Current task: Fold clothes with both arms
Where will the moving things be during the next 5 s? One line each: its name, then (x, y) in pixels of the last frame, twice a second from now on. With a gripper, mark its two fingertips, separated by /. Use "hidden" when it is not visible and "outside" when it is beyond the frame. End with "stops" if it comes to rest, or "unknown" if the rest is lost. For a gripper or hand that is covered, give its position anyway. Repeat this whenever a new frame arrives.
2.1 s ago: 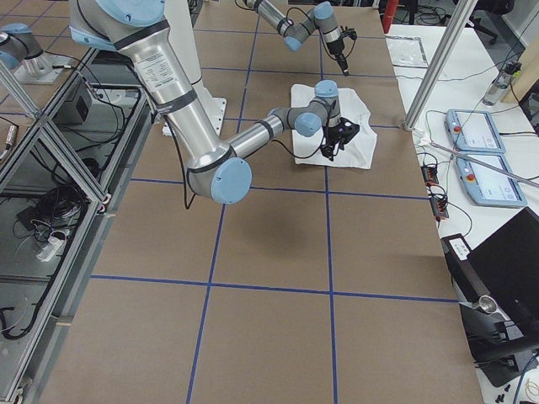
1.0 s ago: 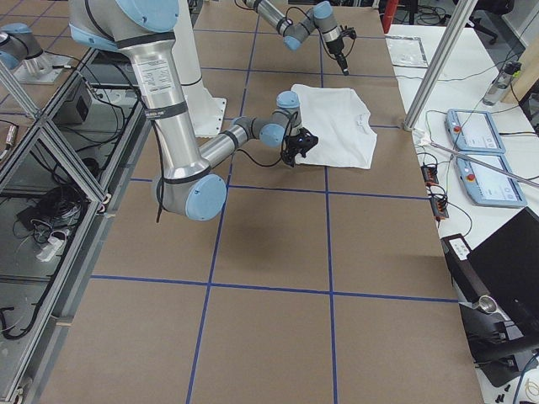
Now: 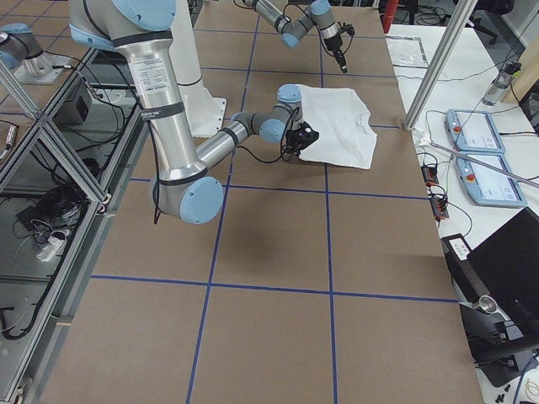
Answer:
white folded shirt: (334, 125) (307, 145) (276, 153) (270, 155) (270, 155) (271, 155) (275, 152) (280, 150) (289, 144) (309, 133) (321, 126)
robot's left gripper: (344, 71)/(345, 73) (330, 71)/(332, 72) (304, 80)/(307, 81) (285, 87)/(289, 89) (276, 96)/(280, 99) (276, 101)/(280, 104) (278, 103)/(281, 106) (285, 103)/(285, 103) (320, 93)/(321, 93) (366, 92)/(366, 92) (374, 90)/(376, 92)
robot's right gripper: (298, 156)/(297, 156) (257, 157)/(256, 157) (212, 151)/(211, 151) (238, 146)/(228, 153) (296, 137)/(281, 151) (303, 139)/(287, 154) (304, 142)/(288, 156) (304, 144)/(288, 158) (304, 145)/(288, 159) (308, 144)/(293, 158) (309, 135)/(295, 150)

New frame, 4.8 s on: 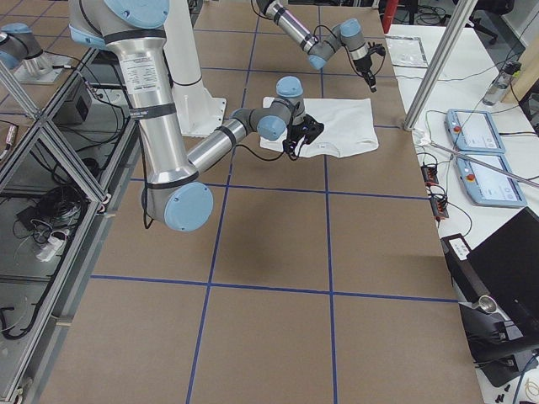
robot's left gripper: (373, 92)/(374, 92) (368, 85)/(371, 87) (357, 79)/(359, 82) (356, 79)/(358, 81) (356, 79)/(358, 81) (355, 79)/(358, 81) (355, 79)/(358, 81) (355, 79)/(358, 81) (355, 79)/(358, 81) (347, 82)/(350, 84) (301, 93)/(305, 93)
robot's right gripper: (309, 140)/(294, 155) (305, 129)/(291, 144) (285, 125)/(273, 139) (275, 131)/(263, 144) (272, 132)/(260, 145) (271, 135)/(259, 147) (270, 137)/(260, 148) (270, 139)/(260, 149) (266, 142)/(264, 145) (264, 139)/(263, 140) (263, 137)/(263, 138)

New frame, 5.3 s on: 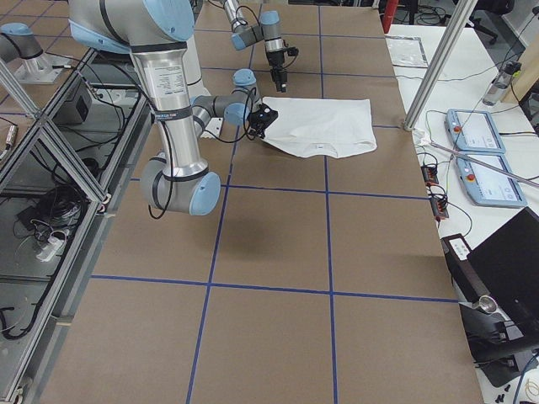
white folded shirt: (319, 126) (319, 126) (319, 126) (319, 126) (313, 124) (303, 120) (294, 117) (301, 119) (306, 120) (311, 121) (313, 121)
robot's left gripper: (280, 92)/(284, 93) (268, 97)/(272, 99) (266, 98)/(270, 101) (262, 100)/(266, 102) (263, 101)/(263, 101) (256, 92)/(256, 92) (242, 77)/(242, 77) (275, 77)/(275, 77) (312, 76)/(313, 76) (326, 85)/(327, 85) (343, 76)/(346, 79)
robot's right gripper: (263, 137)/(262, 138) (263, 137)/(263, 138) (263, 137)/(263, 137) (263, 136)/(263, 137) (263, 136)/(262, 137) (259, 131)/(259, 132) (246, 113)/(245, 114) (276, 108)/(276, 109) (313, 116)/(312, 116) (330, 124)/(329, 125) (359, 137)/(354, 148)

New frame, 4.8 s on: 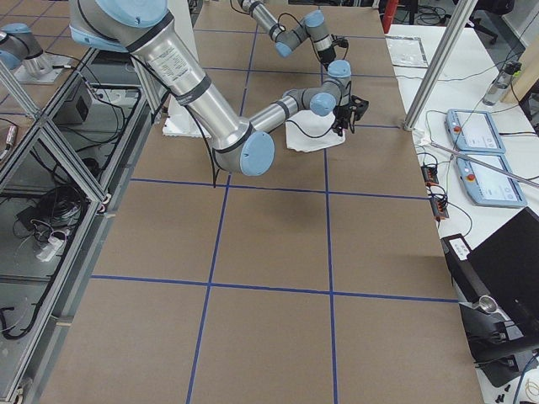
robot's left gripper: (337, 84)/(339, 85) (345, 62)/(346, 67) (343, 31)/(338, 38) (339, 5)/(333, 13) outside/(327, 6) outside/(326, 0) outside/(325, 0) outside outside stops
robot's right gripper: (346, 130)/(341, 137) (370, 157)/(366, 174) (368, 206)/(371, 228) (355, 235)/(358, 262) (350, 239)/(352, 266) (333, 253)/(336, 281) (332, 247)/(334, 274) (329, 241)/(331, 267) (327, 242)/(328, 269) stops

